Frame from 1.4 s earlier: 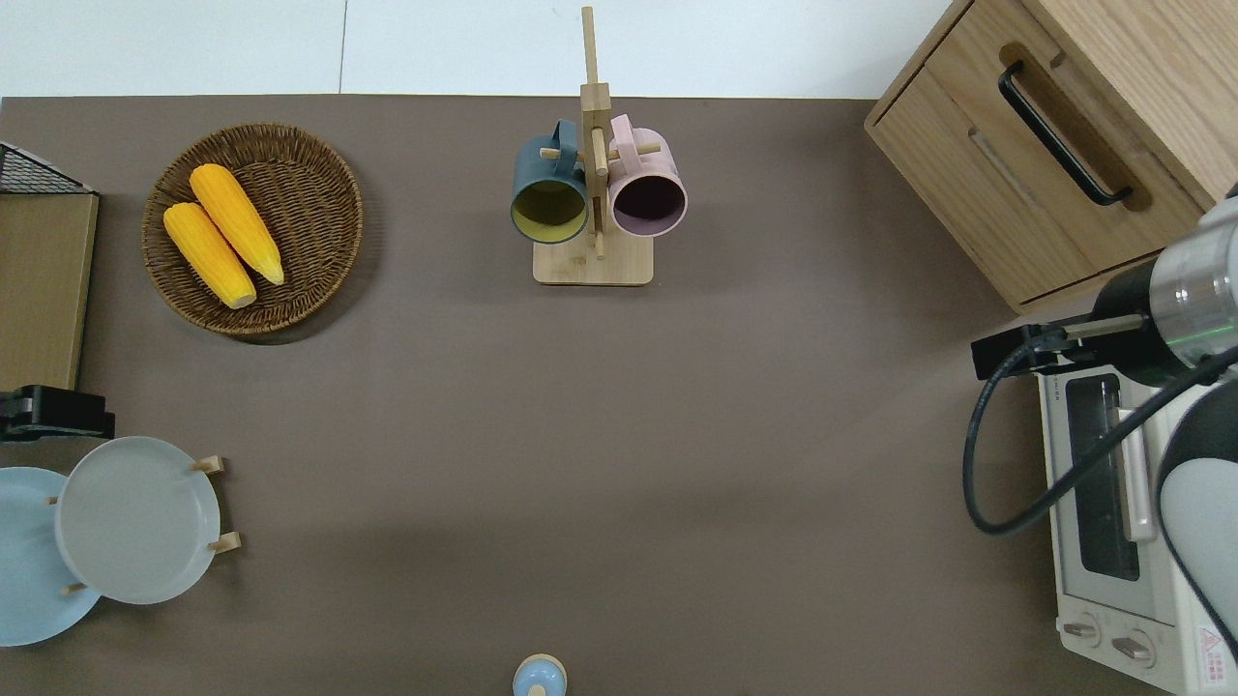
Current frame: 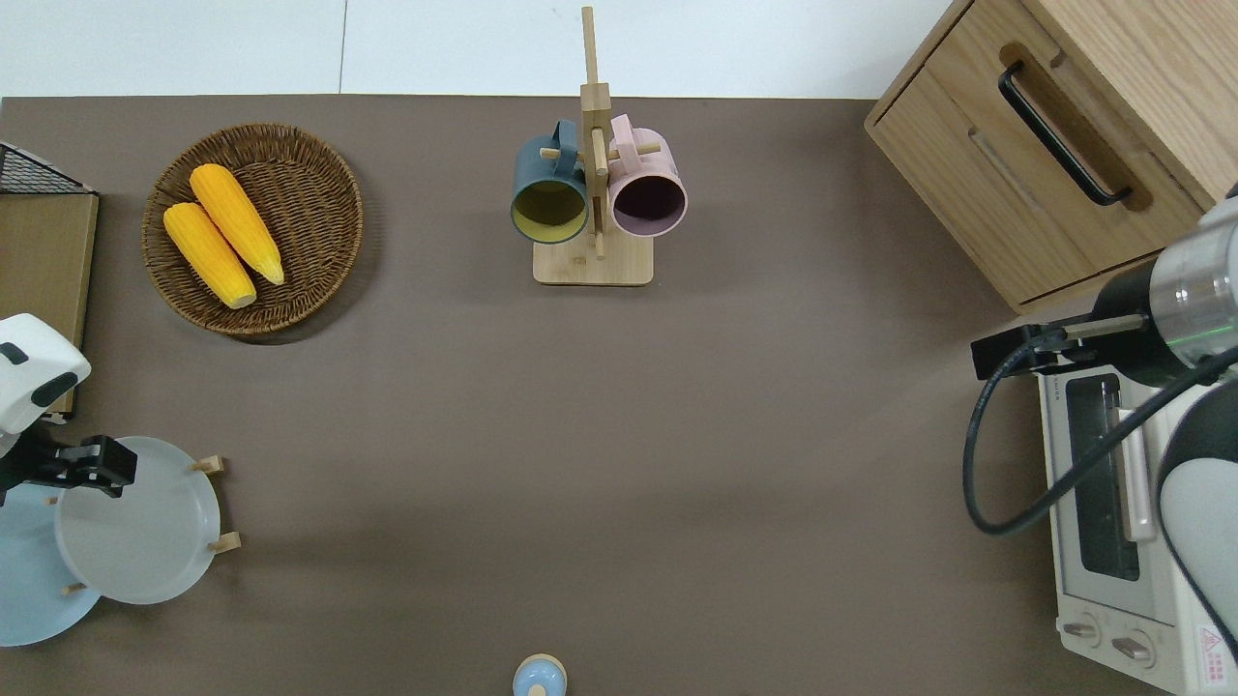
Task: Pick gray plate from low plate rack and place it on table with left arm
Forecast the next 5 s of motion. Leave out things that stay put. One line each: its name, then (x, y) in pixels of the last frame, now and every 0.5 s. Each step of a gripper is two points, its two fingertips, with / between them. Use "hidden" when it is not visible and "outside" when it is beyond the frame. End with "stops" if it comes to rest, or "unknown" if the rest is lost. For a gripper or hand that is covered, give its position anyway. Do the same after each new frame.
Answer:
gray plate: (137, 520) (137, 520) (137, 520) (136, 519) (106, 512) (174, 490) (279, 462) (326, 486) (348, 501) (366, 503) (377, 505)
robot's left gripper: (115, 490)/(6, 499) (100, 519)/outside (96, 532)/(59, 537) (84, 532)/(71, 534) (46, 525)/(33, 527) (126, 509)/(114, 511) (225, 484)/(216, 487) (281, 508)/(271, 512) (303, 522)/(294, 525) (333, 523)/(293, 539) (339, 513)/(273, 540)

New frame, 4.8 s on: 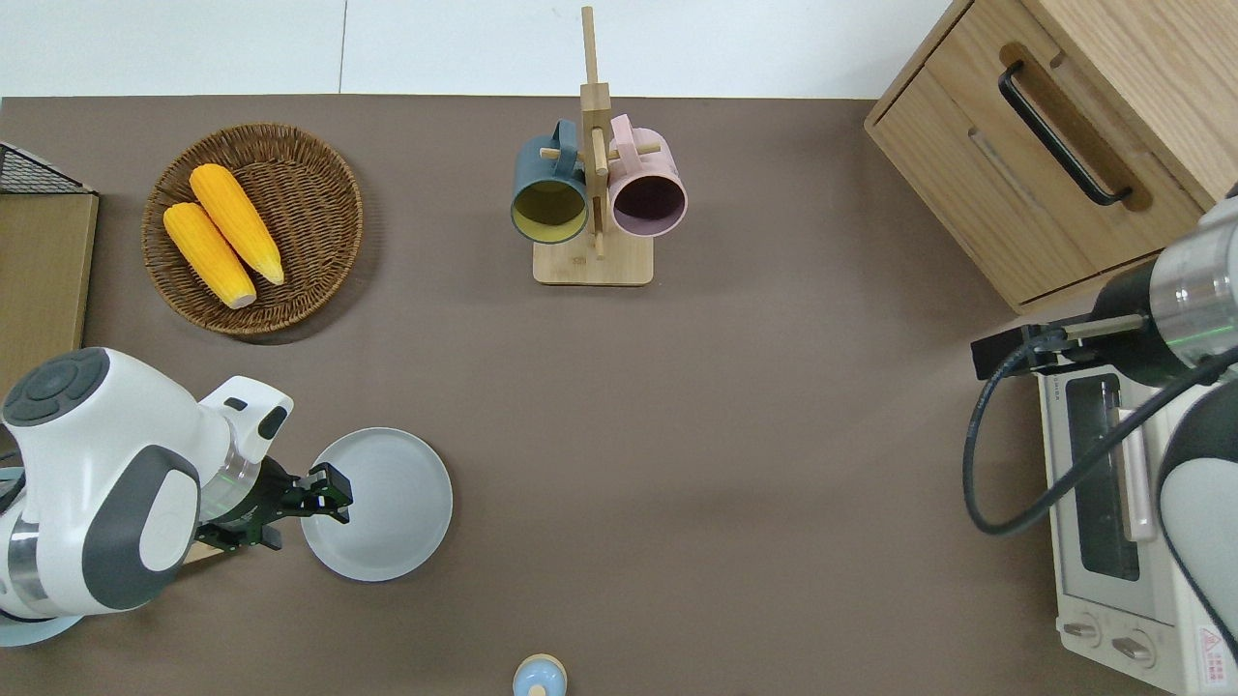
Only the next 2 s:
robot's left gripper: (344, 518)/(283, 542) (320, 484)/(242, 512) (231, 406)/(141, 440) (153, 426)/(42, 446) (95, 438)/outside

